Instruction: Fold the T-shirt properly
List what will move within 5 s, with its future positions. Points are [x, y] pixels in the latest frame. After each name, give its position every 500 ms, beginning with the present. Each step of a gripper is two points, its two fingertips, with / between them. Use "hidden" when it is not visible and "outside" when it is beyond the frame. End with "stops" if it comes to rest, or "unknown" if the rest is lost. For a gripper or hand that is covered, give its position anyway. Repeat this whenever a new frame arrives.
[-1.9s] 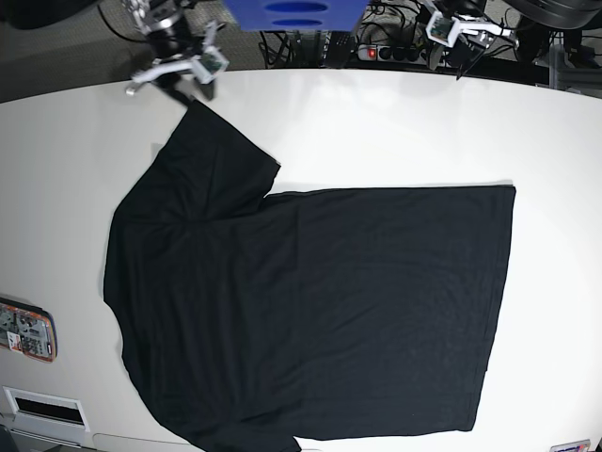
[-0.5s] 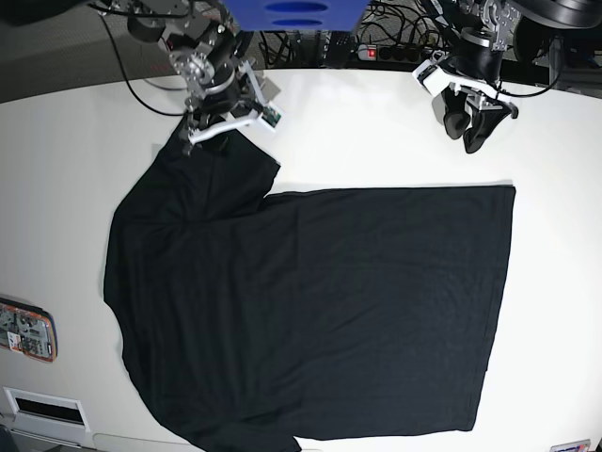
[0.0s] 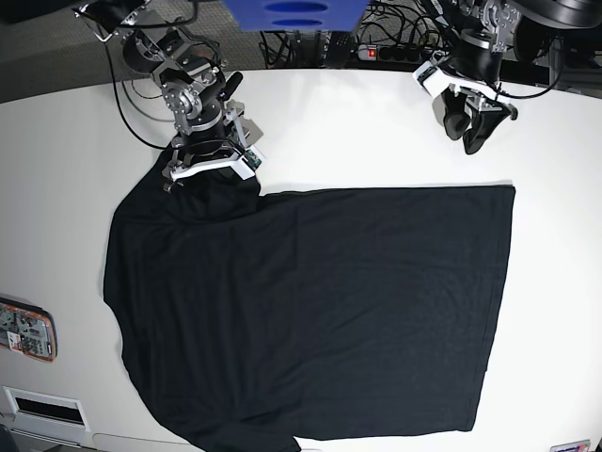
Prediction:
black T-shirt: [297, 300] [296, 298] [296, 298] [296, 298] [296, 298] [296, 298] [297, 293] [295, 296] [293, 313] [291, 329] [289, 331]
robot's left gripper: [463, 153]/[450, 141] [468, 163]/[455, 151] [492, 180]/[470, 153] [497, 207]/[484, 174] [486, 215]/[475, 184] [473, 191]/[473, 190] [480, 197]/[480, 196] [493, 219]/[492, 218] [499, 270]/[499, 269] [498, 303]/[497, 303] [491, 320]/[491, 319]
robot's right gripper: [207, 158]/[185, 181] [189, 143]/[188, 144] [190, 141]/[189, 143] [190, 140]/[189, 142] [201, 139]/[199, 140] [202, 139]/[201, 140] [216, 133]/[214, 135] [176, 163]/[175, 164] [176, 229]/[175, 231] [175, 277]/[174, 278] [169, 302]/[168, 303]

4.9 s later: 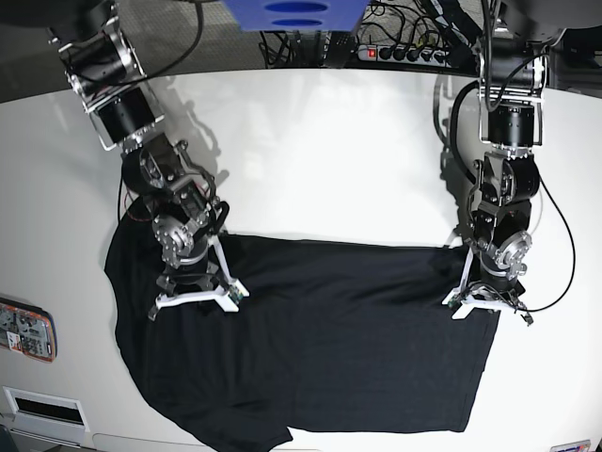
robot's left gripper: [490, 314]/[490, 313] [481, 328]/[481, 328] [483, 328]/[482, 327] [485, 328]/[484, 327] [485, 328]/[484, 328] [505, 354]/[493, 330] [502, 345]/[466, 334] [491, 312]/[454, 305] [488, 317]/[452, 313] [488, 303]/[455, 305] [490, 279]/[457, 281]
robot's right gripper: [170, 297]/[168, 298] [166, 286]/[164, 288] [165, 310]/[164, 311] [173, 294]/[147, 322] [176, 291]/[145, 325] [177, 297]/[138, 325] [187, 269]/[139, 271] [197, 261]/[150, 262] [197, 256]/[151, 256] [207, 259]/[164, 257] [200, 238]/[157, 234]

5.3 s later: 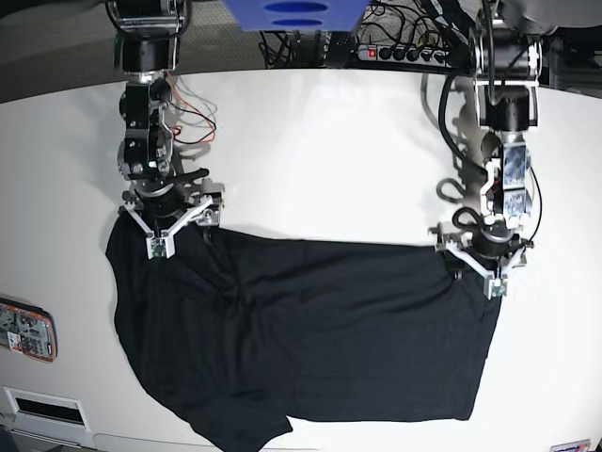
black T-shirt: [290, 327] [301, 296] [301, 250] [299, 232] [297, 214] stops
robot's left gripper: [488, 264]/[454, 265] [496, 216]/[460, 215] [510, 171]/[473, 168] [501, 128]/[463, 126] [504, 126]/[466, 123] [515, 175]/[474, 171] [544, 260]/[501, 257] [538, 295]/[499, 291] [539, 292]/[507, 292] [518, 293]/[487, 296] [494, 295]/[468, 297]
robot's right gripper: [205, 220]/[160, 220] [190, 198]/[147, 195] [157, 149]/[114, 148] [157, 109]/[112, 109] [151, 102]/[106, 102] [147, 111]/[99, 114] [137, 190]/[87, 190] [149, 222]/[98, 223] [170, 218]/[118, 223] [169, 219]/[117, 223] [170, 207]/[119, 211]

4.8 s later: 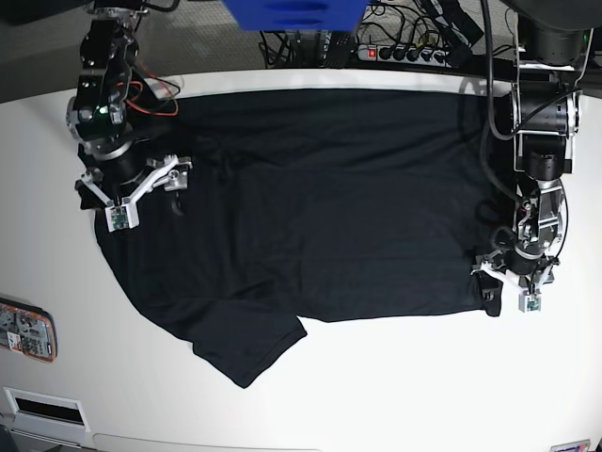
black T-shirt: [296, 212] [296, 212] [295, 212] [294, 212] [293, 211] [293, 210] [293, 210] [293, 210] [295, 209] [296, 208] [298, 197]
robot's left gripper: [503, 294]/[472, 297] [473, 300]/[467, 300] [478, 302]/[458, 303] [469, 302]/[468, 302] [458, 290]/[456, 290] [459, 283]/[458, 283] [458, 277]/[457, 277] [458, 277]/[457, 277] [465, 277]/[464, 276] [486, 292]/[485, 292] [500, 277]/[499, 277]
robot's right gripper: [171, 201]/[120, 206] [170, 205]/[119, 210] [170, 205]/[119, 210] [170, 206]/[119, 211] [173, 296]/[120, 304] [204, 323]/[160, 331] [187, 307]/[147, 310] [191, 307]/[174, 307] [192, 302]/[191, 302] [176, 319]/[175, 320] [148, 299]/[147, 299]

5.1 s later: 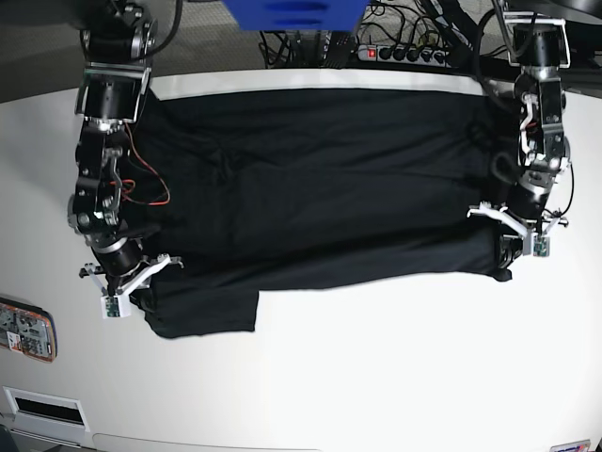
black T-shirt: [298, 194] [301, 182] [303, 164] [301, 158] [297, 153] [294, 150] [294, 150] [294, 150] [295, 152] [297, 155] [298, 157]
robot's left gripper: [505, 270]/[504, 270] [526, 251]/[525, 251] [538, 228]/[536, 228] [529, 192]/[528, 192] [518, 156]/[517, 156] [519, 157]/[507, 157] [508, 179]/[496, 179] [461, 183]/[449, 183] [465, 175]/[454, 175] [492, 187]/[482, 187] [466, 191]/[456, 191]
robot's right gripper: [144, 294]/[142, 294] [138, 259]/[136, 259] [114, 224]/[112, 224] [116, 185]/[115, 185] [119, 162]/[118, 162] [116, 152]/[85, 154] [109, 145]/[78, 145] [155, 187]/[122, 190] [160, 177]/[131, 176] [153, 177]/[125, 175] [164, 219]/[131, 223]

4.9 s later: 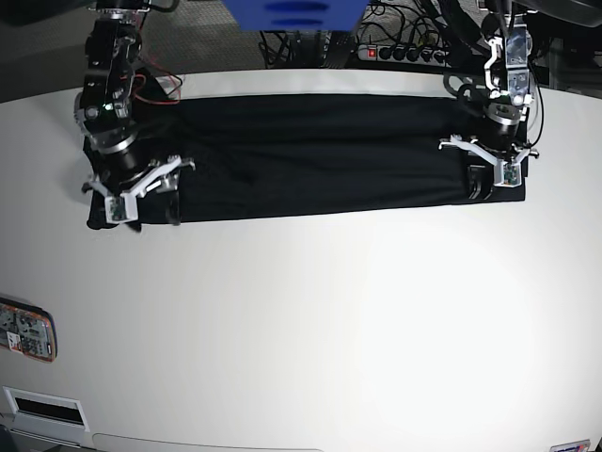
black T-shirt: [298, 155] [299, 162] [312, 169] [316, 171] stops
robot's left gripper: [468, 191]/[458, 190] [475, 222]/[464, 222] [499, 237]/[489, 237] [508, 229]/[483, 226] [555, 225]/[524, 223] [544, 174]/[521, 169] [595, 172]/[574, 172] [565, 195]/[544, 193] [569, 182]/[549, 182] [526, 188]/[507, 188] [512, 192]/[510, 191]
robot's right gripper: [167, 209]/[135, 213] [167, 189]/[134, 195] [167, 178]/[134, 184] [167, 178]/[134, 184] [168, 171]/[135, 176] [168, 170]/[135, 176] [168, 171]/[135, 177] [169, 171]/[136, 177] [159, 179]/[126, 184] stops

